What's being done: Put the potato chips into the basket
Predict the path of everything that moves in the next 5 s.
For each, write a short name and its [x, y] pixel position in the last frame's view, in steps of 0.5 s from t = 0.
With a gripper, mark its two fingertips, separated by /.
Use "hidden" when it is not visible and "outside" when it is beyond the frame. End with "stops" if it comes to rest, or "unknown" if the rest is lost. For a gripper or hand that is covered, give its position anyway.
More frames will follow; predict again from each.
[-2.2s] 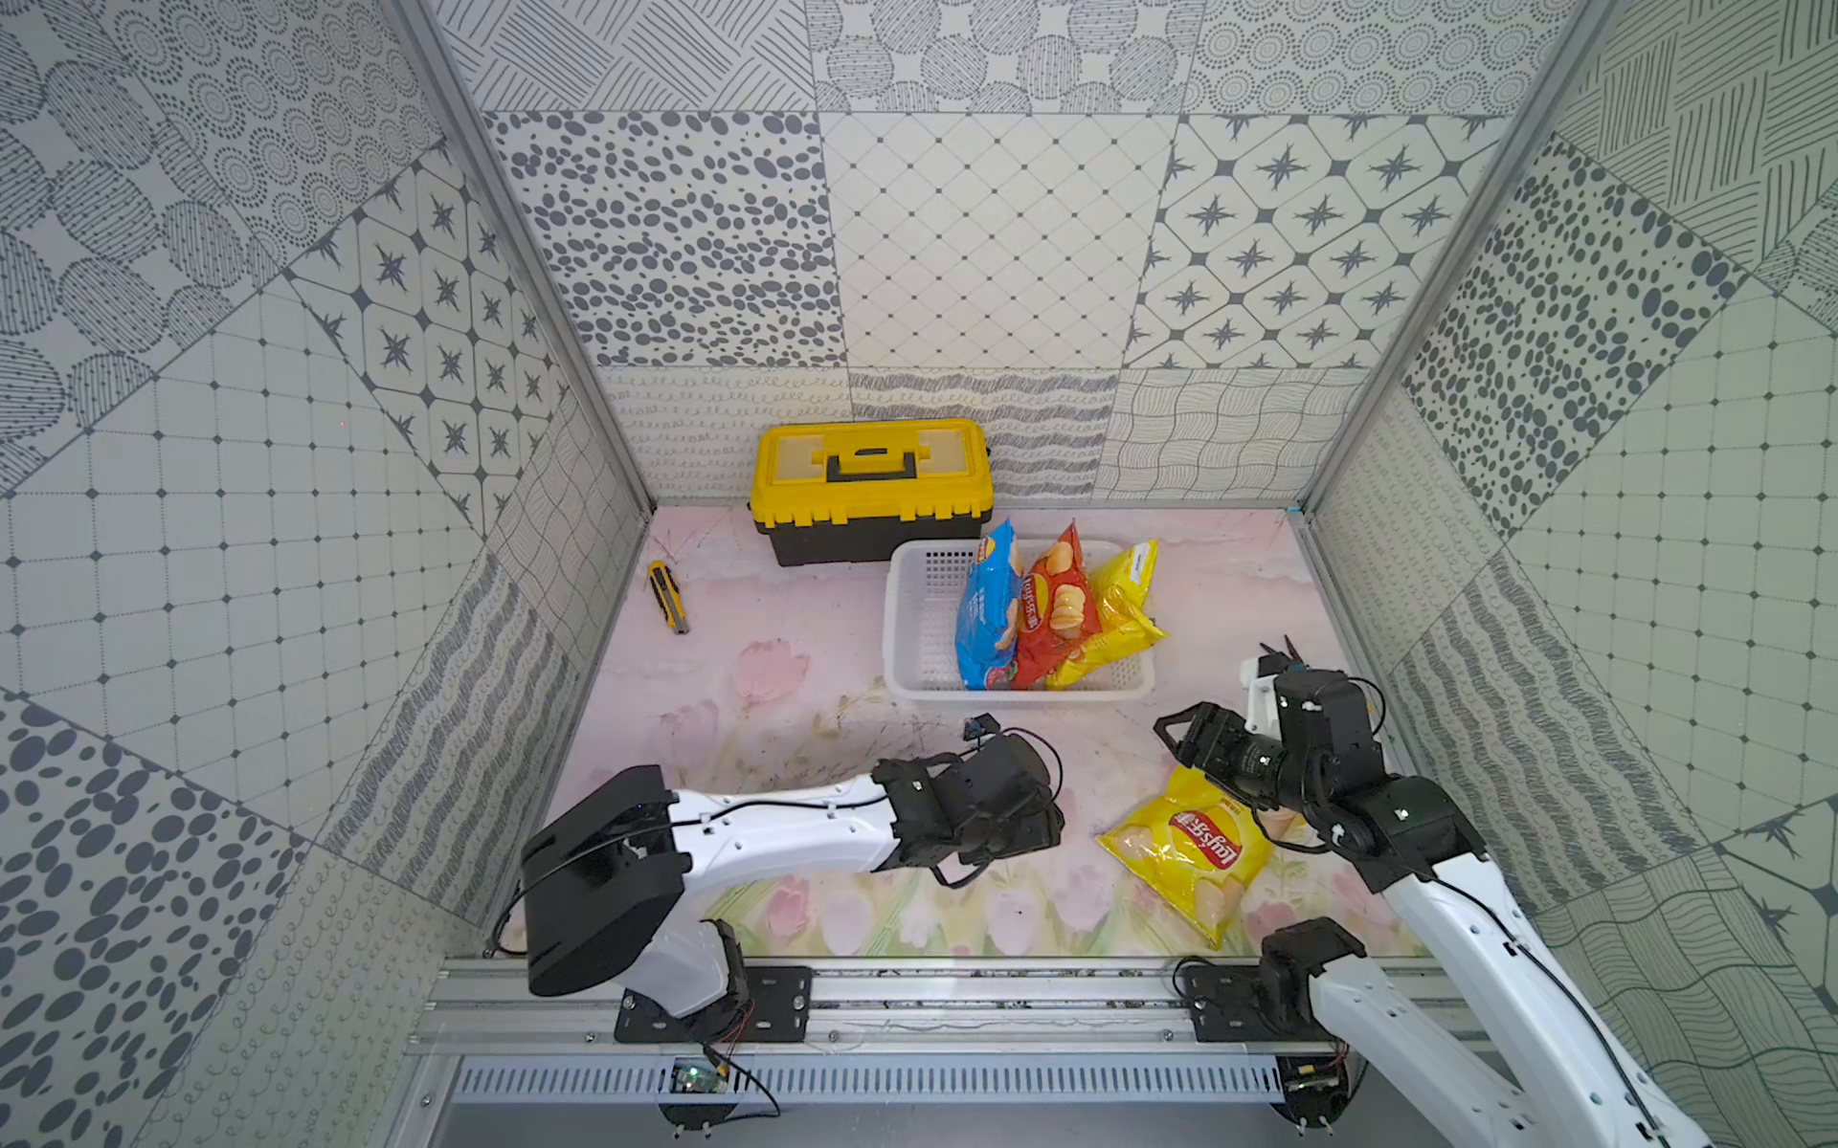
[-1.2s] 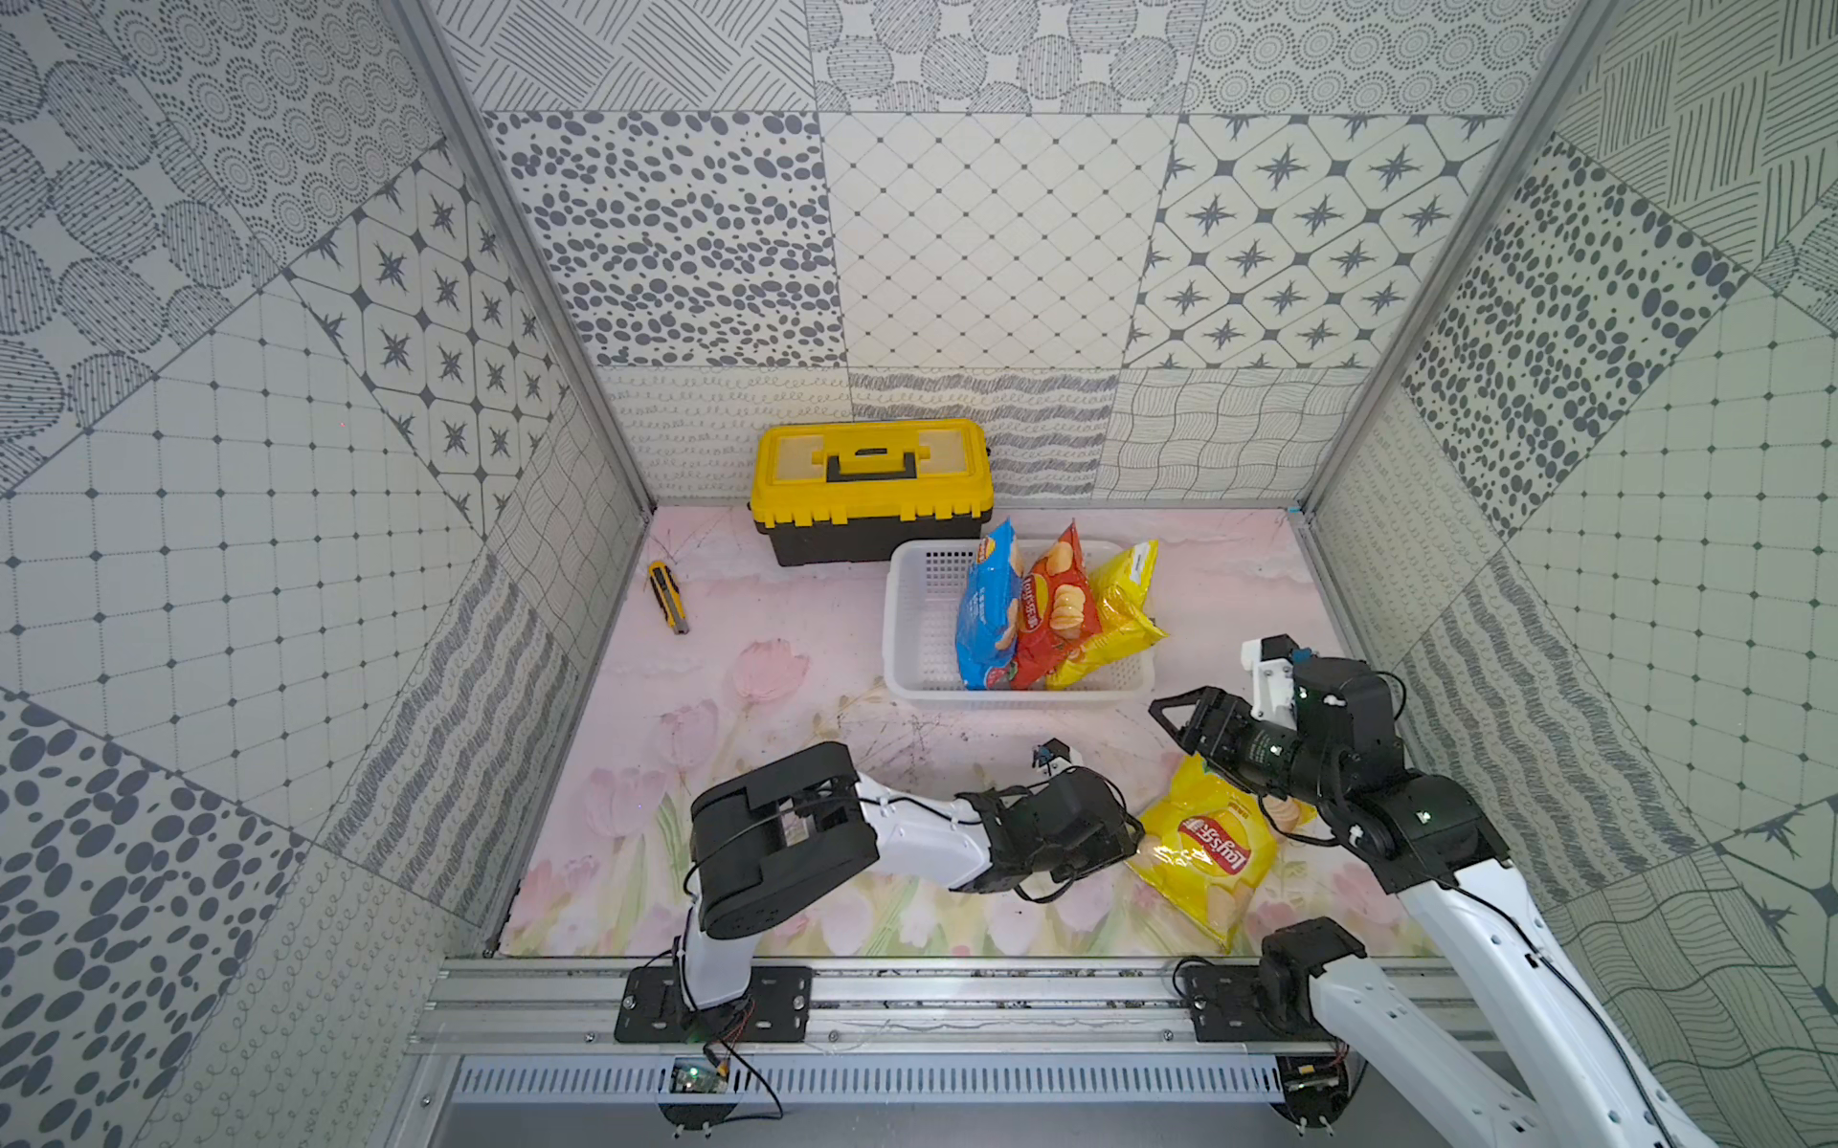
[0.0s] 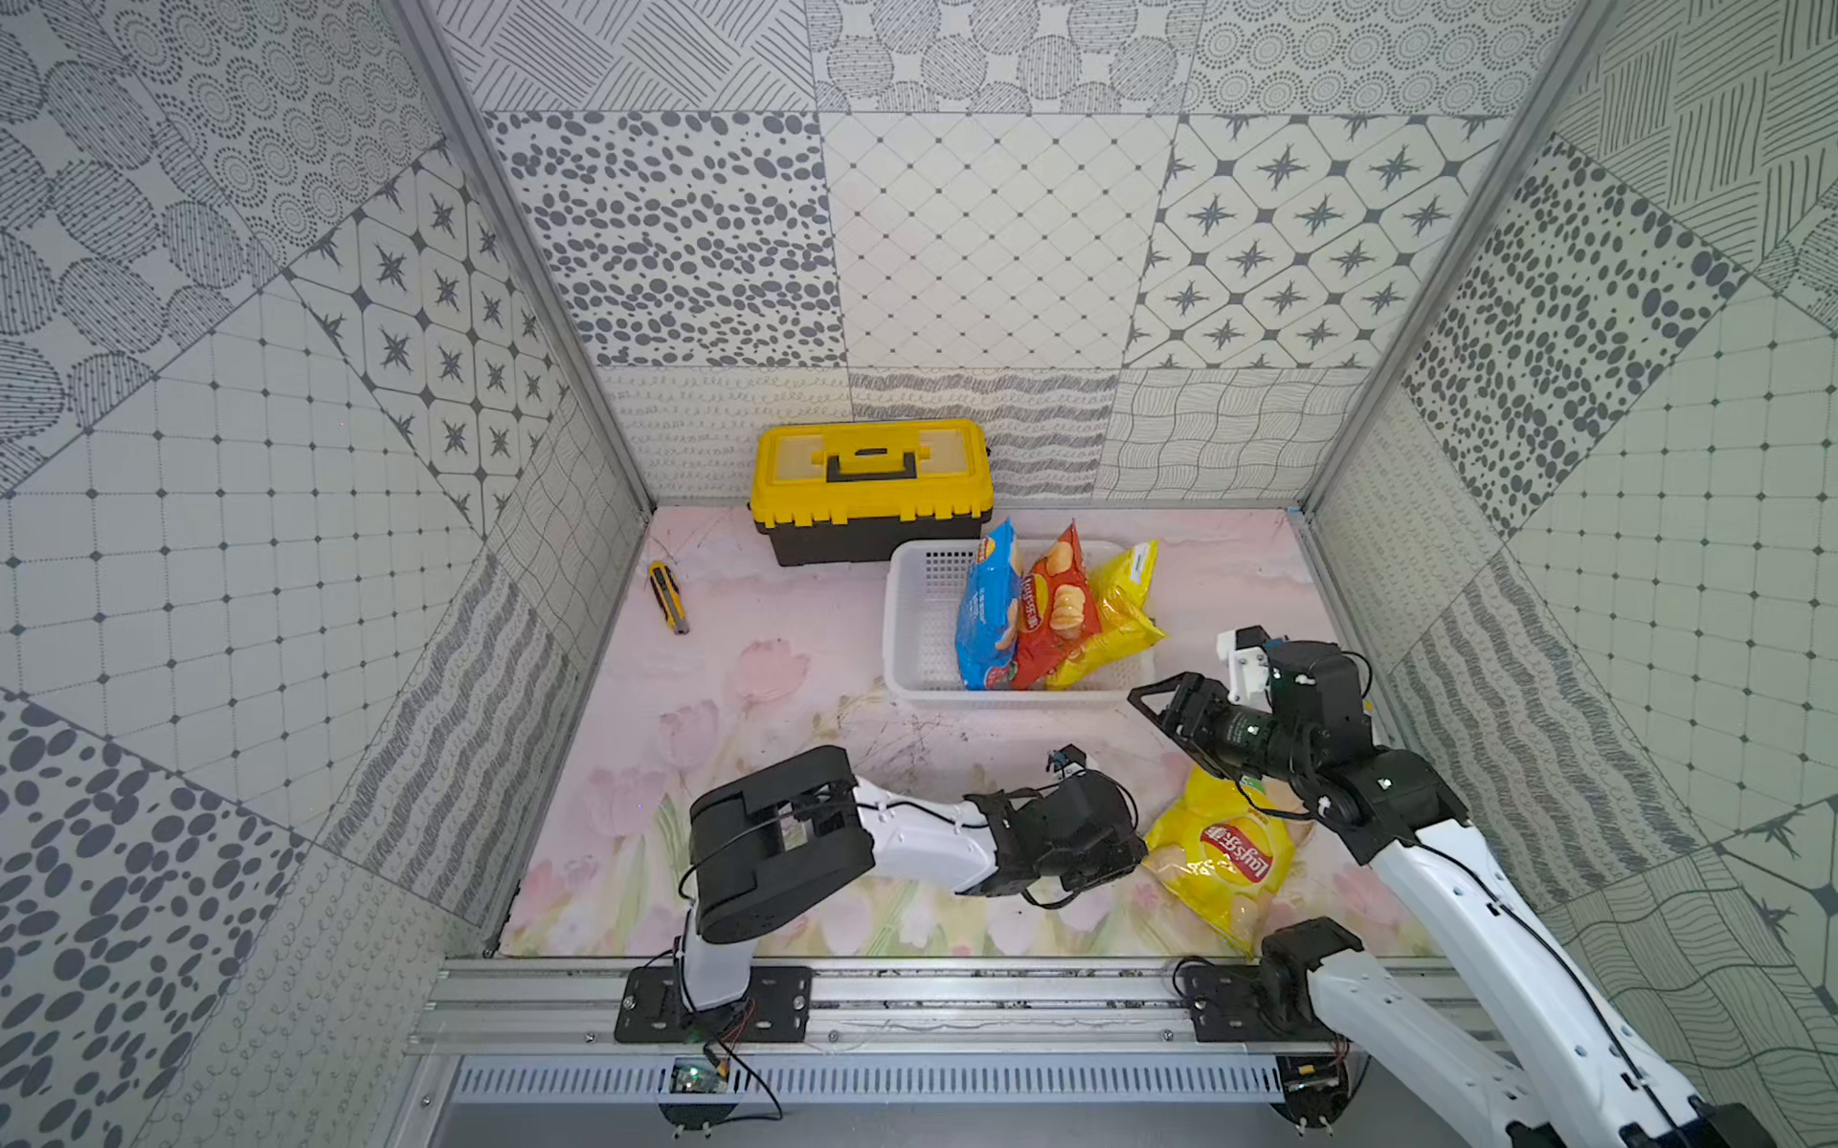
yellow chip bag: [1223, 855] [1209, 846] [1194, 834] [1175, 824] [1169, 821] [1177, 828] [1154, 825] [1051, 805] [953, 770] [921, 722] [915, 676]
robot's left gripper: [1145, 851]/[1146, 851] [1158, 834]/[1159, 834] [1117, 817]/[1118, 817] [1078, 829]/[1104, 820] [1062, 858]/[1100, 845] [1098, 842]/[1099, 841] [1109, 797]/[1110, 796] [1046, 760]/[1046, 760] [955, 734]/[956, 734] [911, 652]/[912, 652] [905, 577]/[905, 577]
robot's right gripper: [1131, 695]/[1160, 722] [1120, 694]/[1151, 719] [1118, 676]/[1152, 699] [1119, 681]/[1155, 703] [1117, 686]/[1153, 708] [1116, 689]/[1151, 711] [1118, 667]/[1154, 689] [1114, 639]/[1149, 661] [1099, 618]/[1133, 638] [1056, 604]/[1090, 620] [1049, 608]/[1084, 621]

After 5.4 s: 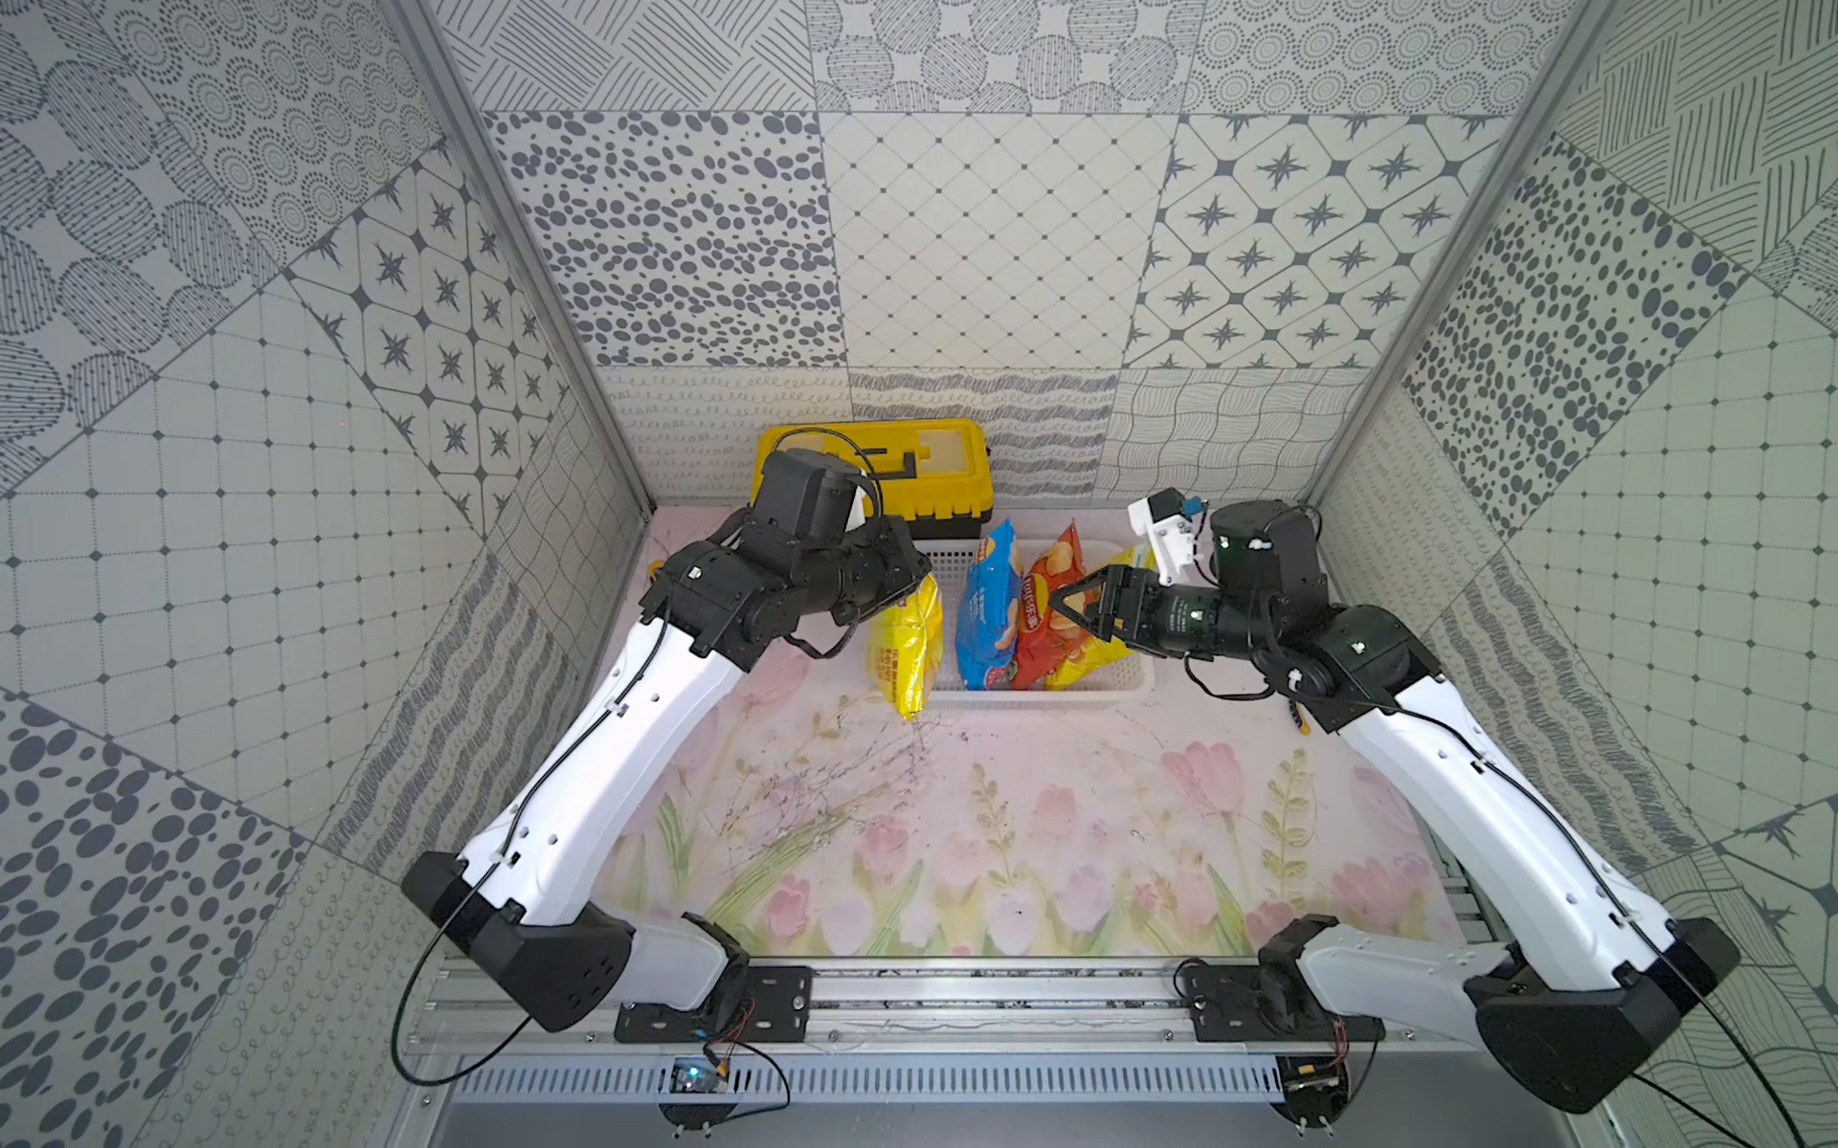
yellow chip bag: [910, 640] [927, 623] [944, 606] stops
robot's left gripper: [926, 564]/[927, 564] [939, 534]/[939, 533] [963, 530]/[963, 530] [966, 536]/[966, 536] [941, 553]/[989, 513] [888, 486]/[952, 450] [772, 625]/[845, 614] [729, 705]/[800, 694] [743, 698]/[810, 692] [745, 679]/[812, 674] [745, 677]/[811, 672]
robot's right gripper: [1050, 599]/[1085, 612] [1052, 598]/[1087, 611] [1068, 587]/[1102, 603] [1072, 583]/[1106, 600] [1090, 572]/[1128, 594] [1210, 532]/[1256, 574] [1240, 555]/[1312, 573] [1203, 645]/[1273, 659] [1186, 657]/[1253, 664] stops

